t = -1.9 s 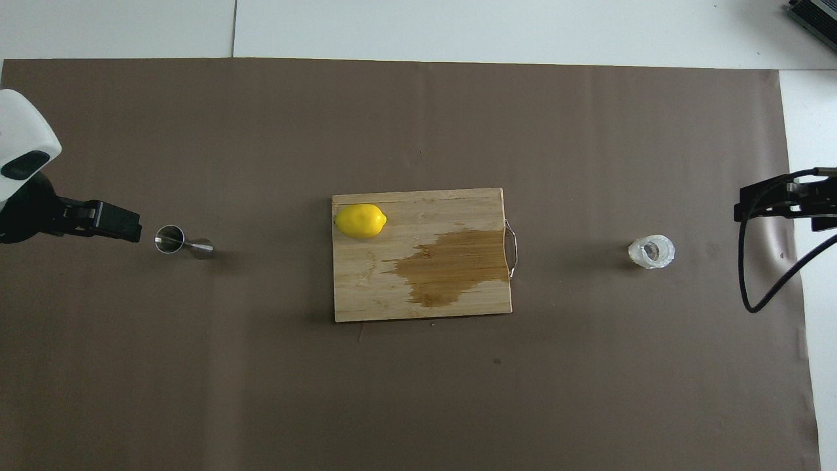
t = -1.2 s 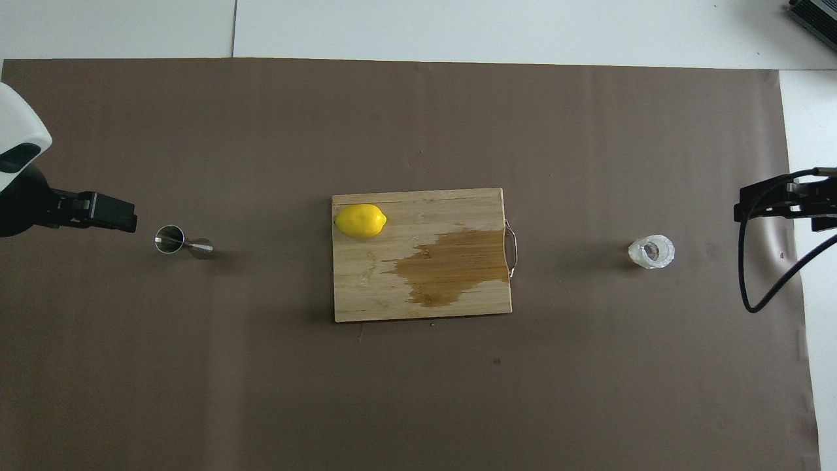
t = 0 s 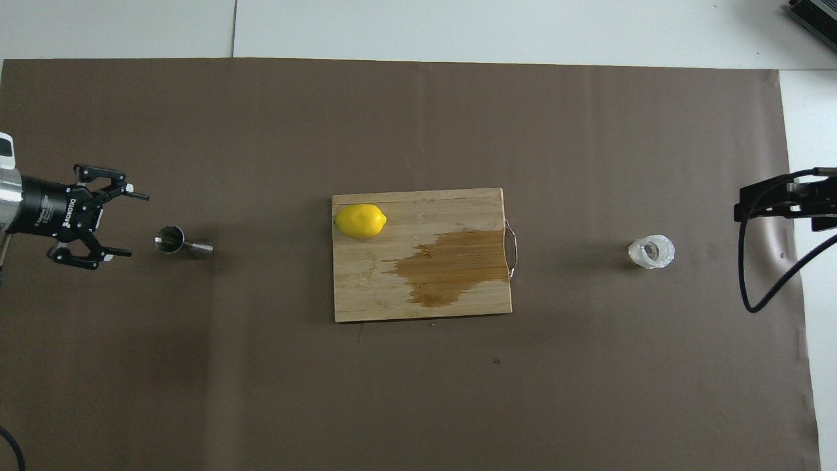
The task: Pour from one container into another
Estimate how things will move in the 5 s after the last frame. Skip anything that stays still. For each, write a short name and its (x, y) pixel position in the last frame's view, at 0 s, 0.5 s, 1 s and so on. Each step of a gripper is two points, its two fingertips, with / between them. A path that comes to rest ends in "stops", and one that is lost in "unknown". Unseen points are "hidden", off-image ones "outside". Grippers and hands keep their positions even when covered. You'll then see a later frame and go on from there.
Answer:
metal jigger: (183, 243) (183, 243) (183, 243) (183, 243) (183, 243) (183, 243) (184, 244) (183, 235) (207, 204) (274, 197) (371, 205)
robot's left gripper: (141, 198)/(124, 249) (134, 227)/(140, 279) (139, 229)/(158, 273) (155, 226)/(176, 269) (156, 224)/(177, 267) (162, 223)/(182, 264) (167, 229)/(179, 255) (167, 224)/(179, 247) (187, 181)/(198, 208) (256, 175)/(266, 203) (366, 187)/(381, 214)

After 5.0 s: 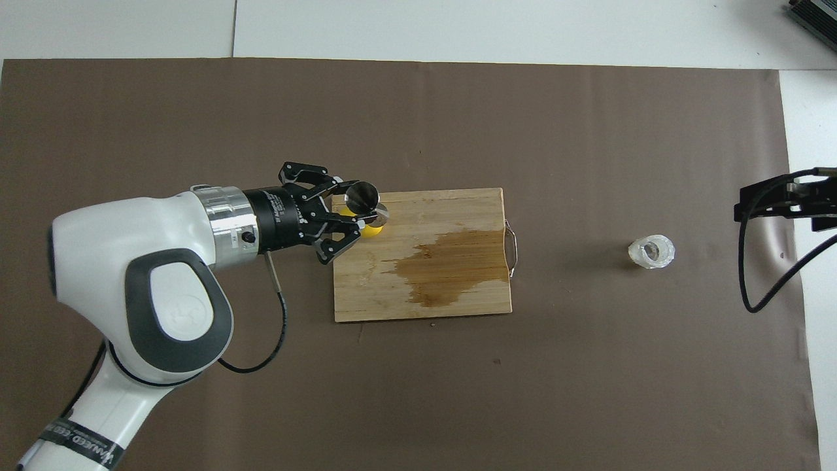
metal jigger: (366, 203) (447, 248) (464, 245) stops
robot's left gripper: (359, 185)/(374, 212) (439, 235)/(458, 258) (454, 232)/(473, 252) (456, 235)/(479, 260) (441, 217)/(479, 257) (378, 149)/(414, 196) (290, 94)/(312, 156) (207, 94)/(214, 156) (179, 130)/(142, 170) (159, 161)/(100, 172) (122, 196)/(48, 196)
robot's right gripper: (815, 222)/(740, 214) (815, 222)/(740, 214) (810, 221)/(736, 214) (780, 208)/(713, 225) (753, 197)/(719, 249) (716, 212)/(715, 268) (681, 233)/(691, 280) (657, 232)/(669, 277) (651, 235)/(660, 277) (648, 243)/(653, 266) (640, 228)/(643, 253)

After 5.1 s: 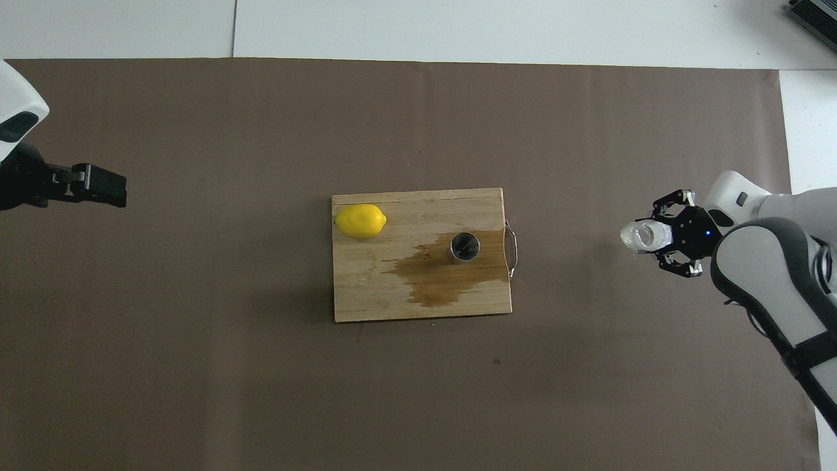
small clear glass: (646, 235) (610, 216) (549, 216) hidden hidden hidden hidden (494, 234) (492, 233) (492, 240) (494, 242)
robot's left gripper: (117, 198)/(43, 198) (119, 212)/(45, 212) (122, 220)/(48, 223) (120, 234)/(45, 236) stops
robot's right gripper: (643, 225)/(646, 251) (612, 205)/(612, 232) (550, 202)/(554, 231) (504, 205)/(511, 232) (498, 219)/(508, 245) (500, 227)/(511, 253) (510, 220)/(521, 246) (490, 224)/(504, 249) (487, 222)/(501, 247) (489, 229)/(503, 253) (493, 230)/(508, 254)

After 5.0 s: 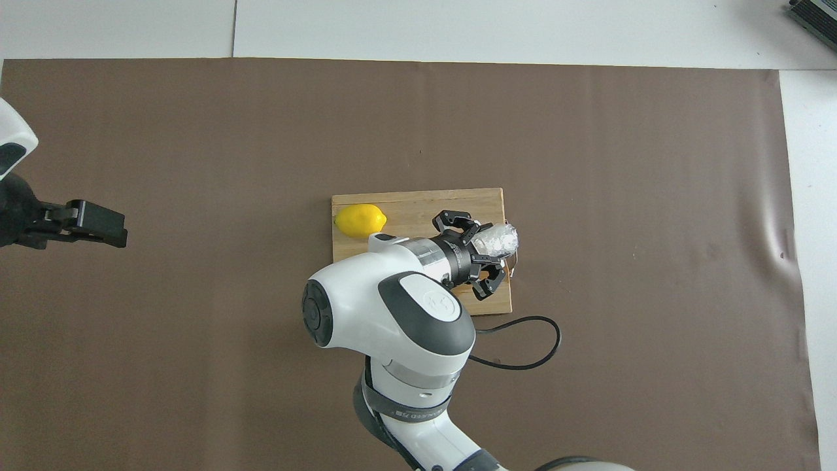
small clear glass: (494, 242) (497, 240) (497, 238) (498, 237) (502, 235) (508, 231) (524, 228) hidden hidden (592, 230) (626, 254)
robot's right gripper: (493, 230)/(508, 254) (496, 228)/(511, 252) (496, 225)/(512, 249) (496, 226)/(511, 250) (502, 222)/(516, 248) (509, 215)/(520, 242) (513, 216)/(521, 244) (541, 213)/(546, 241) (564, 215)/(570, 243) (591, 224)/(598, 250) (624, 244)/(631, 269)

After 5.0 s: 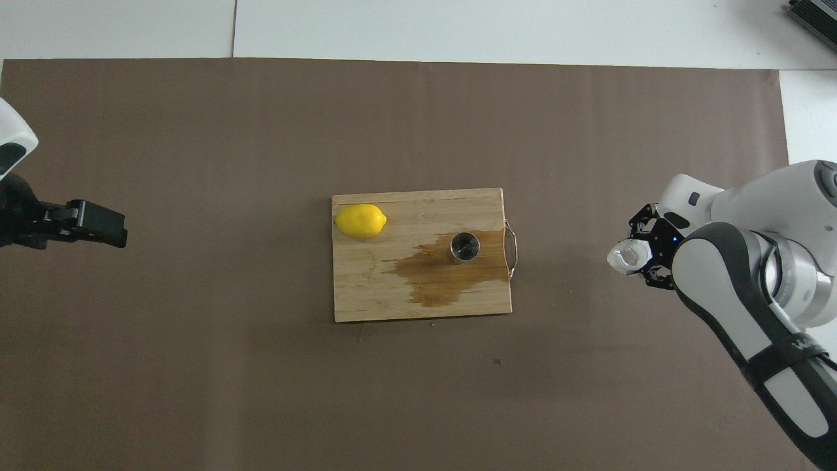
small clear glass: (629, 256) (631, 269) stops
robot's right gripper: (627, 247)/(634, 272) (627, 262)/(636, 286) (629, 265)/(640, 287) (630, 258)/(649, 296) (630, 247)/(649, 292) (650, 200)/(655, 257) (658, 157)/(638, 220) (696, 148)/(643, 194) (796, 144)/(720, 157) (801, 197)/(721, 187) (786, 216)/(712, 204)

